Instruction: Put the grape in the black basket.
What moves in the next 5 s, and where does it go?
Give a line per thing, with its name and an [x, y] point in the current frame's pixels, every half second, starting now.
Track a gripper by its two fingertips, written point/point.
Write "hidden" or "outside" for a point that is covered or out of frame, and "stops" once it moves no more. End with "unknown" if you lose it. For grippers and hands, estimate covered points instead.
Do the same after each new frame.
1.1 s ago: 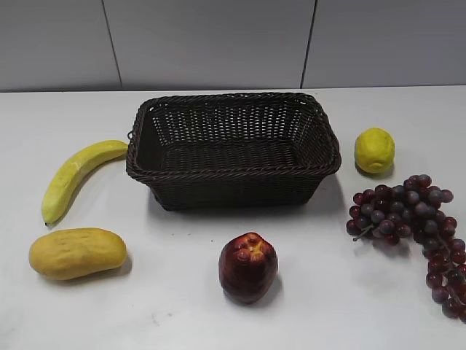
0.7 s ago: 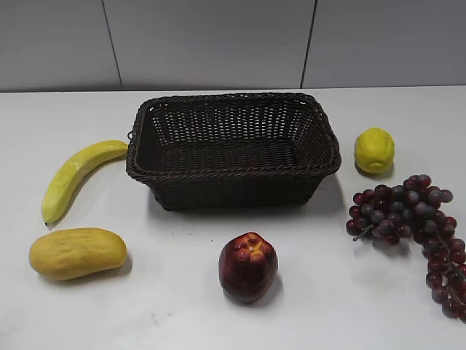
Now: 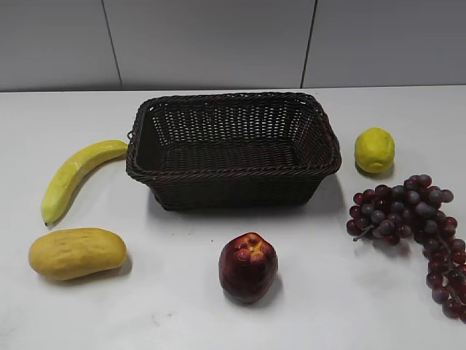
purple grape bunch: [415, 230] [415, 230] [415, 227] [414, 215] [405, 174] [359, 59] [238, 74] [240, 136] [245, 143] stops
robot's right gripper: outside [460, 193]/outside [418, 211]/[447, 195] [415, 210]/[428, 196] [436, 180]/[447, 164] [379, 41]/[389, 19] [241, 54]/[248, 33] [227, 124]/[236, 95] [239, 74]/[254, 40] [349, 29]/[383, 17] [444, 96]/outside

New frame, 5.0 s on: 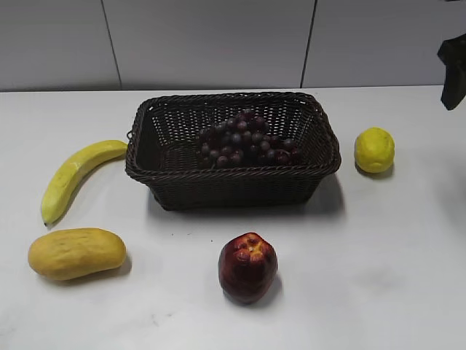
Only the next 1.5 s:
robot's right gripper: [444, 96]/outside outside outside outside

